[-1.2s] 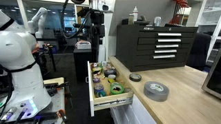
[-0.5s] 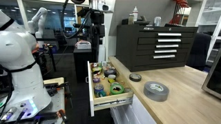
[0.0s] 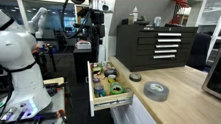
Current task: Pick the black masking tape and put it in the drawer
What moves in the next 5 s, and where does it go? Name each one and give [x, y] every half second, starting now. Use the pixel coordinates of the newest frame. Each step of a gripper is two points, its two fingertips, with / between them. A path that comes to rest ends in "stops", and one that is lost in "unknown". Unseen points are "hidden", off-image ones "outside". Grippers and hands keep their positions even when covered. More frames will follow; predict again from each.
gripper: [101, 45]/[96, 43] [100, 46]/[95, 44] [110, 52]/[103, 50] [121, 56]/[112, 54] [124, 57]/[115, 55] [125, 59]/[116, 57] [132, 64]/[122, 62] [133, 69]/[122, 67] [133, 71]/[122, 70] [135, 73]/[124, 72] [135, 76]/[125, 74]

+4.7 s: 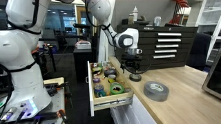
black masking tape roll: [135, 77] [135, 77] [136, 78] [137, 79] [133, 75] [129, 72] [124, 72] [119, 75] [113, 78] [111, 83] [111, 87]
gripper: [135, 74]/[124, 73] [135, 77]/[126, 76] [133, 79]/[129, 79] [132, 79]/[131, 79] [133, 75]/[132, 75] [128, 70]/[127, 70] [117, 73]/[116, 72] [108, 77]/[107, 76] [106, 78]/[105, 78] [107, 83]/[105, 83] [108, 86]/[106, 85]

